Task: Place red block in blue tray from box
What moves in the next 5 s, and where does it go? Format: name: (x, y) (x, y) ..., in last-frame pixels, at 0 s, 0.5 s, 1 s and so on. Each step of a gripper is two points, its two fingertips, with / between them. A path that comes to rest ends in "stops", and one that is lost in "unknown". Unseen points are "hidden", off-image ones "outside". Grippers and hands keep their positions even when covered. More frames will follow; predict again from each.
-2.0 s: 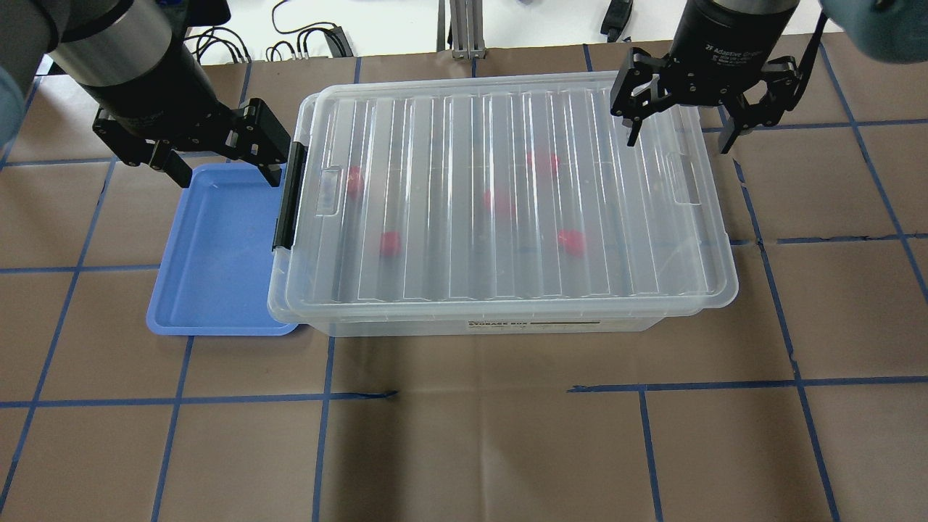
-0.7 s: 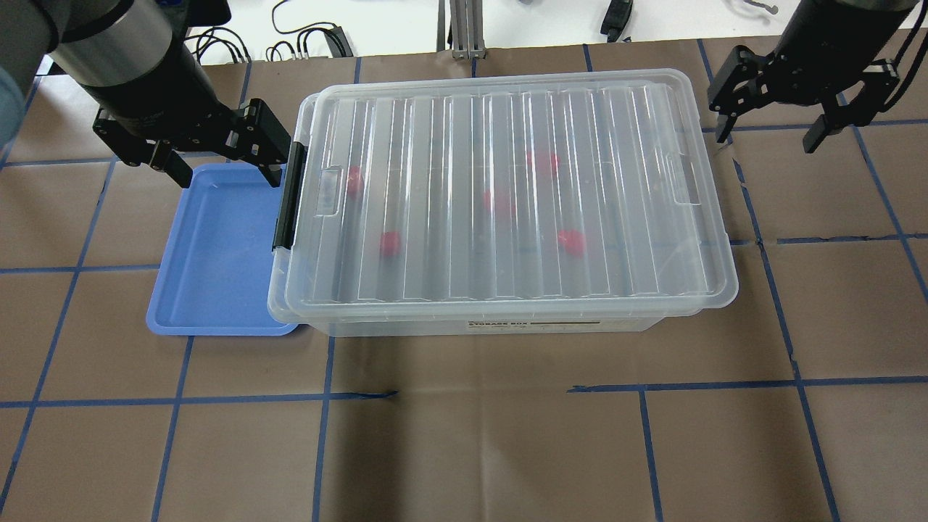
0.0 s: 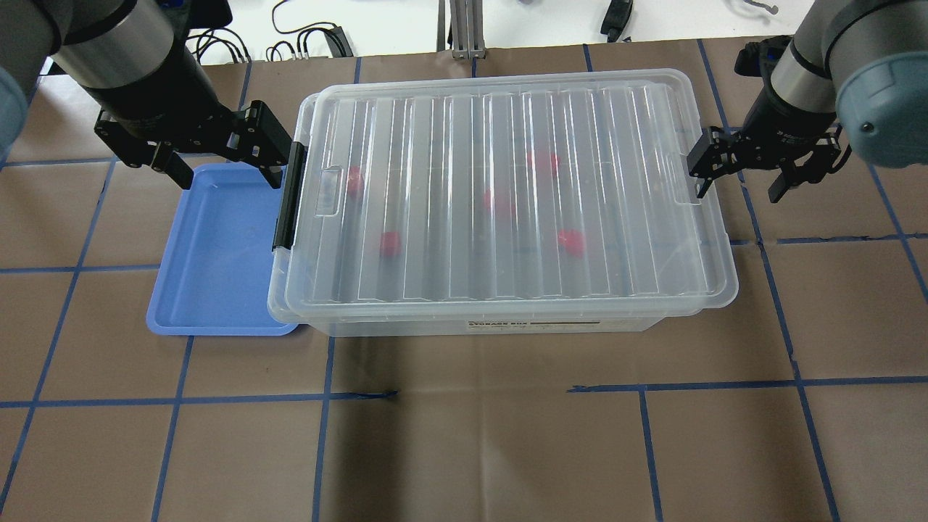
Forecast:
clear plastic box lid: (505, 188) (505, 188) (516, 188) (558, 186) (601, 186) (644, 187) (672, 187) stops
robot's left gripper: (195, 183)/(276, 181) (198, 185)/(278, 185) (201, 180)/(275, 193) (202, 169)/(249, 210) (241, 175)/(246, 235) (301, 169)/(297, 226) (352, 189)/(346, 236) (392, 203)/(386, 247) (393, 210)/(387, 253) (395, 219)/(389, 258) (391, 229)/(388, 252)
robot's right gripper: (700, 192)/(769, 196) (696, 206)/(762, 208) (712, 208)/(776, 209) (751, 203)/(815, 201) (795, 206)/(861, 202) (842, 209)/(910, 202) (874, 211)/outside (890, 196)/outside (875, 154)/outside (773, 112)/(861, 118) (654, 128)/(740, 132)

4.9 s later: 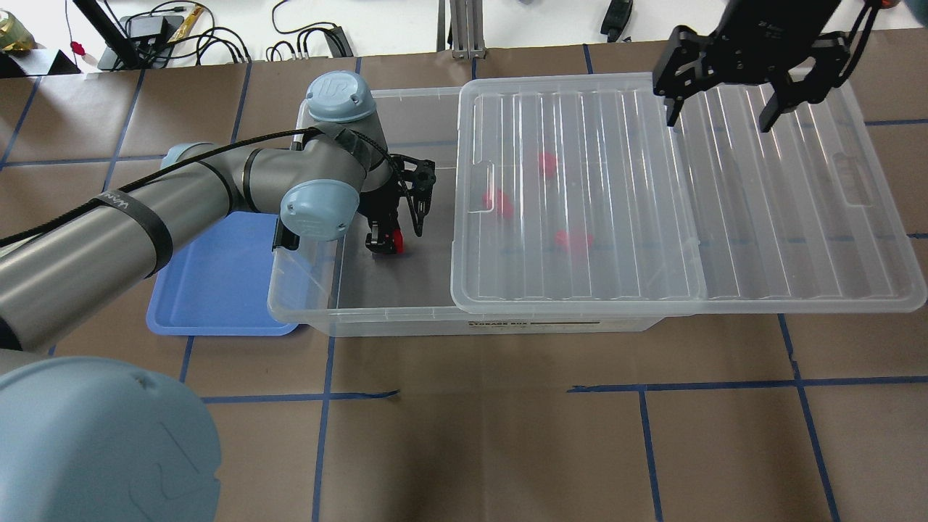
red block: (387, 241) (379, 223) (333, 196) (221, 193) (220, 225) (231, 245) (239, 252) stops
robot's left gripper: (393, 225)/(389, 255) (385, 218)/(383, 235) (337, 190)/(335, 210) (229, 186)/(225, 205) (214, 221)/(210, 239) (239, 238)/(234, 255) (243, 232)/(234, 262) (225, 205)/(214, 251) (209, 177)/(207, 227) (242, 167)/(268, 216) (219, 151)/(283, 178)
robot's right gripper: (675, 121)/(761, 127) (639, 137)/(724, 139) (641, 136)/(725, 136) (642, 134)/(727, 135) (643, 131)/(728, 132) (702, 117)/(788, 121) (857, 119)/outside outside outside (925, 208)/outside (904, 209)/outside

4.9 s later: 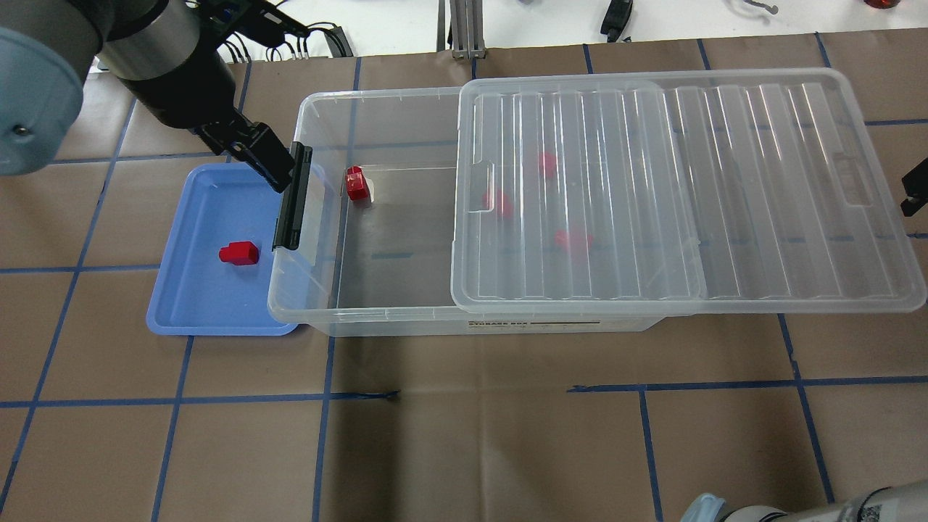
clear plastic box lid: (677, 186) (660, 186) (638, 186) (610, 186) (587, 186) (553, 186) (522, 187) (507, 187) stops
robot's left gripper: (227, 151)/(283, 185) (208, 157)/(285, 160) (208, 160)/(286, 154) stops
robot's right gripper: (909, 209)/outside (879, 207)/outside (856, 210)/(925, 217) (827, 208)/(896, 214) (803, 205)/(871, 210) (772, 200)/(839, 207) (735, 204)/(801, 213) (722, 203)/(787, 213) (723, 194)/(789, 203) (733, 159)/(807, 167) (674, 141)/(759, 150)

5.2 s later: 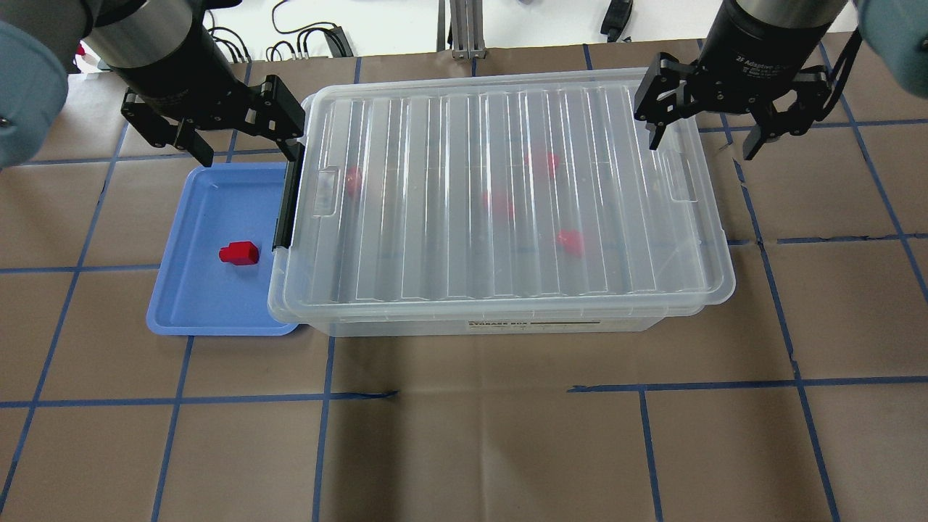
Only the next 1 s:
robot's right gripper: (655, 145)/(741, 154) (636, 155)/(722, 163) (635, 157)/(722, 164)

